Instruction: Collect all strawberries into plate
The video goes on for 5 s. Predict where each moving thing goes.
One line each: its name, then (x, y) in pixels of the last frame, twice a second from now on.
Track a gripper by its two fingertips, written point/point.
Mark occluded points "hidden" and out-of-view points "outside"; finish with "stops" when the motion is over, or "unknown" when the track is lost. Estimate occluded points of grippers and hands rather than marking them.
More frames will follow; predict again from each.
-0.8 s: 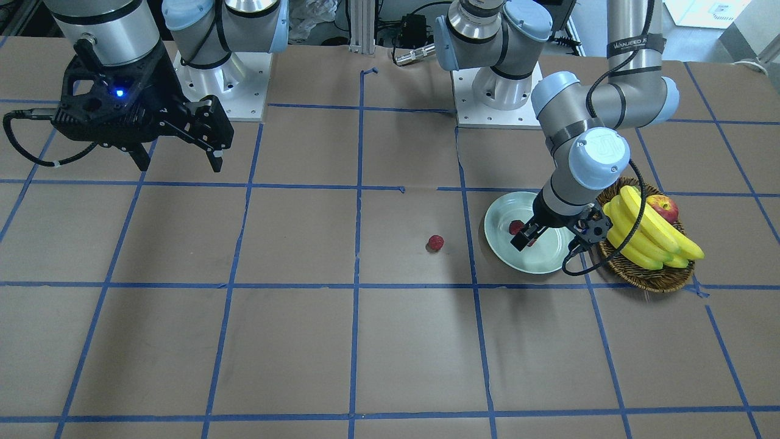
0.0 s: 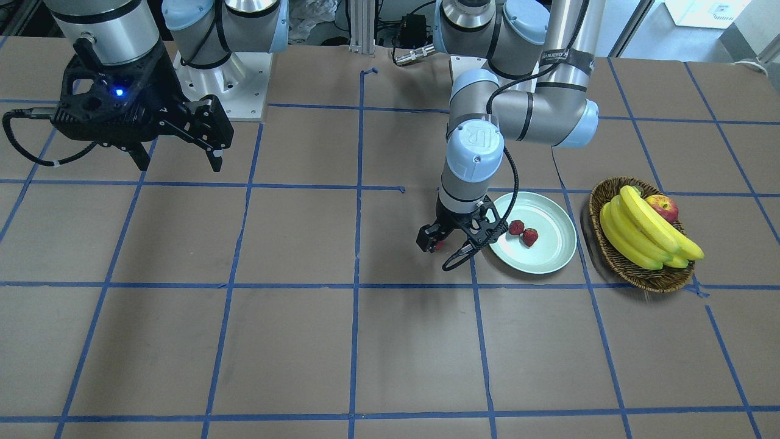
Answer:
red strawberry: (435, 244) (435, 244) (464, 241) (496, 237) (528, 234) (544, 233) (553, 232) stops
robot's left gripper: (464, 226)/(432, 248) (453, 231)/(425, 251) (444, 238)/(432, 247) (461, 236)/(450, 244) (524, 230)/(511, 237) (566, 224)/(554, 231) (571, 221)/(546, 235) (615, 209)/(575, 226) (631, 177)/(579, 183) (579, 165)/(520, 161) (575, 169)/(514, 164)

